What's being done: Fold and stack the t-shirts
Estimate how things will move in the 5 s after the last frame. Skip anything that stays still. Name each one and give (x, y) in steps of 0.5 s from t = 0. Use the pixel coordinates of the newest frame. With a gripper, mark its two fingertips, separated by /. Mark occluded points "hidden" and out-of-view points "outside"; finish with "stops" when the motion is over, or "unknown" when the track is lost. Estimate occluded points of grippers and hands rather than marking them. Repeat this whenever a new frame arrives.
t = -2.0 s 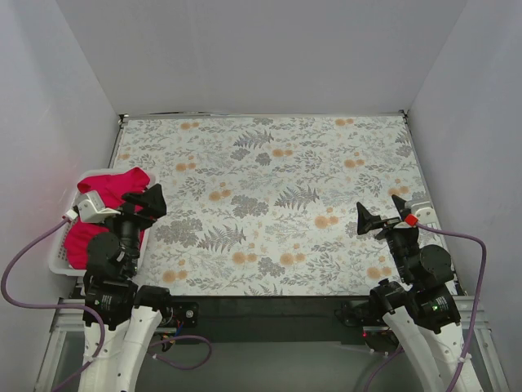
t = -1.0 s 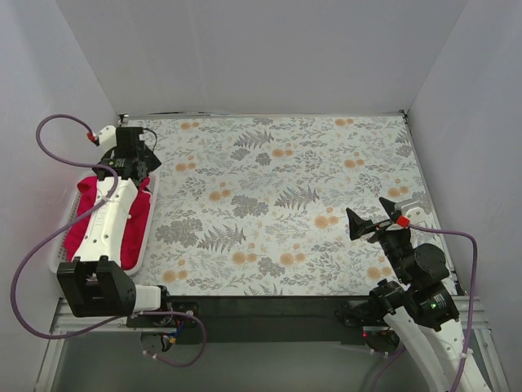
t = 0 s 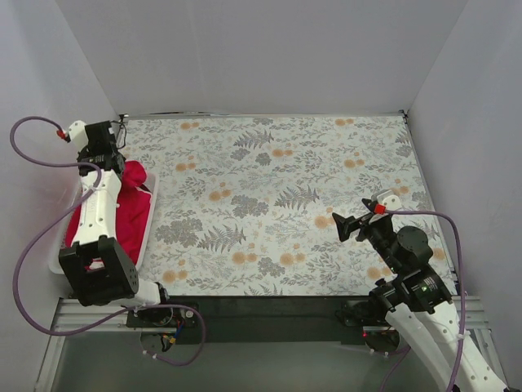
red t-shirt: (112, 215) (164, 185) (238, 177) (245, 185) (244, 185) (243, 185) (247, 185) (263, 187) stops
robot's left gripper: (106, 168)/(109, 166) (195, 80)/(198, 79) (264, 113)/(291, 110) (199, 180)/(219, 172) (195, 223)/(205, 218) (193, 222)/(202, 217) (191, 220)/(200, 215) (188, 217)/(197, 213) (186, 216)/(198, 210) (184, 207)/(195, 202) (177, 204)/(194, 196)
robot's right gripper: (333, 212)/(360, 199) (333, 214)/(359, 202) (338, 209)/(366, 199) (316, 207)/(341, 201) (307, 196)/(321, 195) (300, 195)/(313, 194) (309, 194)/(309, 194) (374, 173)/(384, 175) (310, 203)/(322, 202) (314, 212)/(325, 211) (322, 203)/(339, 202)

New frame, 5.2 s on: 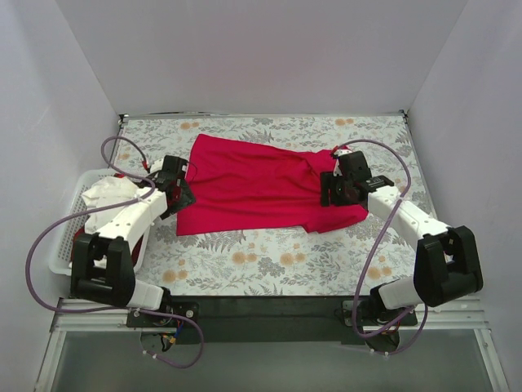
robot's left gripper: (169, 214)/(187, 204) (171, 237)/(187, 228) (175, 235)/(189, 226) (175, 235)/(188, 227) (176, 235)/(190, 227) (181, 236)/(196, 228) (185, 243)/(200, 234) (183, 245)/(198, 237) (185, 245)/(194, 240) (189, 242)/(191, 241) (191, 230)/(193, 229)
robot's right gripper: (321, 202)/(338, 201) (320, 214)/(337, 212) (322, 217)/(339, 215) (325, 219)/(341, 218) (337, 211)/(352, 213) (337, 207)/(353, 208) (338, 207)/(354, 208) (338, 210)/(354, 210) (338, 212)/(354, 213) (339, 216)/(355, 217) (353, 220)/(365, 224)

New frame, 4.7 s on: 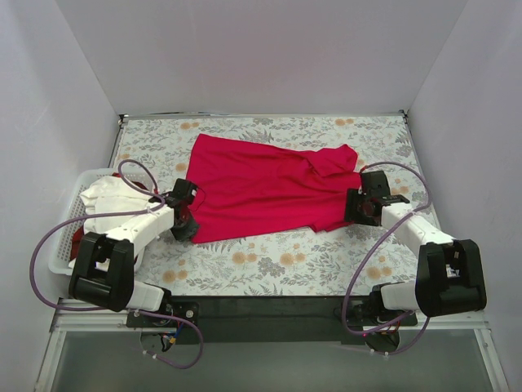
red t-shirt: (268, 189) (269, 188) (269, 188) (273, 187) (277, 186) (277, 177) (276, 171) (276, 171) (276, 171) (278, 175) (281, 179)
robot's left gripper: (189, 239)/(191, 238) (192, 227)/(194, 226) (192, 226)/(194, 225) (189, 207)/(191, 206) (187, 209)/(189, 208) (189, 202)/(191, 201) (194, 190)/(196, 189) (192, 190)/(194, 189) (192, 190)/(194, 189) stops
robot's right gripper: (346, 219)/(362, 221) (349, 219)/(360, 222) (353, 220)/(353, 220) (385, 213)/(388, 214) (345, 211)/(356, 212) (330, 188)/(339, 188) (338, 189)/(351, 189) (324, 205)/(336, 200) (329, 200)/(329, 200) (327, 202)/(337, 200) (337, 200)/(344, 200)

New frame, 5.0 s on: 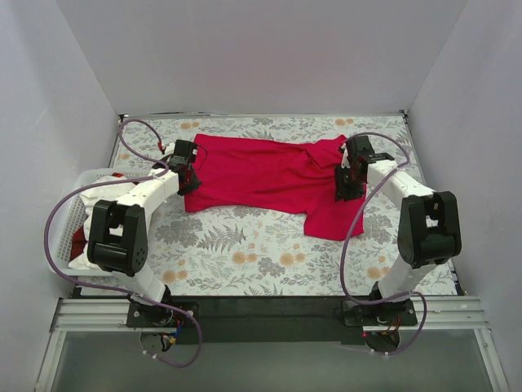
red t-shirt: (281, 179) (278, 176) (276, 175) (276, 175) (277, 175) (275, 174) (275, 158) (290, 131) (305, 145) (290, 192) (284, 202)
robot's left gripper: (188, 190)/(190, 189) (186, 190)/(188, 189) (185, 190)/(186, 189) (185, 189)/(186, 188) (185, 188)/(187, 187) (185, 188)/(187, 187) (186, 163)/(188, 162) (171, 98)/(173, 96) (101, 78)/(104, 76) (172, 106)/(174, 105) (197, 156)/(198, 155)
robot's right gripper: (336, 200)/(343, 200) (334, 185)/(342, 185) (347, 188)/(359, 189) (363, 212)/(375, 215) (361, 219)/(371, 222) (364, 217)/(364, 217) (370, 169)/(370, 169) (441, 92)/(441, 92) outside (432, 65)/(432, 65) (371, 135)/(371, 135)

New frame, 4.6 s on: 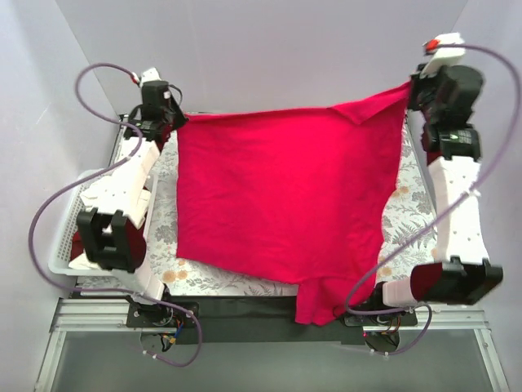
red t-shirt: (285, 198) (284, 202) (282, 207) (282, 208) (282, 212) stops
robot's left gripper: (179, 117)/(181, 116) (197, 155)/(199, 154) (196, 143)/(197, 142) (191, 142)/(193, 141) (189, 156)/(191, 155) (188, 176)/(190, 176) (188, 177)/(189, 176) (185, 178)/(190, 175) (177, 166)/(185, 161) (182, 174)/(192, 168) (184, 175)/(187, 173)
robot's right gripper: (414, 83)/(414, 83) (370, 136)/(370, 136) (369, 134)/(369, 134) (371, 147)/(371, 147) (372, 164)/(372, 164) (368, 191)/(368, 191) (366, 199)/(366, 199) (360, 199)/(369, 203) (371, 174)/(379, 179) (367, 170)/(373, 174) (365, 171)/(372, 176)

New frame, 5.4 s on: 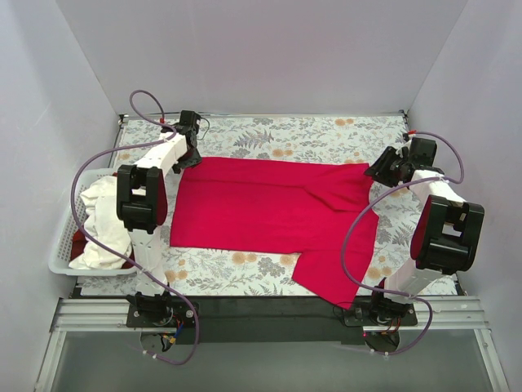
robot's left gripper: (178, 172)/(190, 168) (191, 160)/(197, 157) (195, 161)/(200, 157) (195, 160)/(200, 156) (192, 159)/(204, 151) (203, 183)/(218, 178) (199, 203)/(214, 199) stops
robot's right gripper: (365, 172)/(372, 177) (358, 167)/(363, 170) (356, 160)/(360, 163) (368, 166)/(372, 170) (355, 155)/(362, 157) (328, 201)/(336, 199) (326, 204)/(334, 202) (328, 200)/(335, 198) (321, 200)/(327, 197) (326, 202)/(328, 201) (325, 194)/(325, 194)

